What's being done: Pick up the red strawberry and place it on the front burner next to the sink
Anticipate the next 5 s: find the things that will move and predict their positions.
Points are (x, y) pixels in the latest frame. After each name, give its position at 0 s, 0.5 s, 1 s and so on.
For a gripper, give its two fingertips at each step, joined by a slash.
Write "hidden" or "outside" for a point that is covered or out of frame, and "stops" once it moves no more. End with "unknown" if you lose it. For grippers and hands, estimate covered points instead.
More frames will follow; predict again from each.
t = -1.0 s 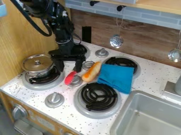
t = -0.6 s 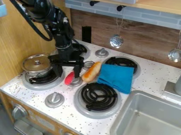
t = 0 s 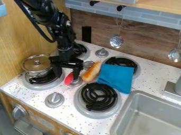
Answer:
red-handled metal spoon: (74, 72) (74, 72) (74, 72) (75, 68) (83, 70) (92, 78) (95, 85) (96, 90) (99, 90) (102, 88) (104, 87)
black robot gripper: (59, 78)/(75, 80) (61, 81)/(75, 83) (64, 82)/(72, 84) (65, 78)/(75, 80) (72, 79)/(82, 81) (80, 85)/(90, 89) (83, 93)/(94, 96) (85, 100)/(96, 102) (88, 100)/(100, 102) (91, 99)/(104, 101) (93, 98)/(107, 101)

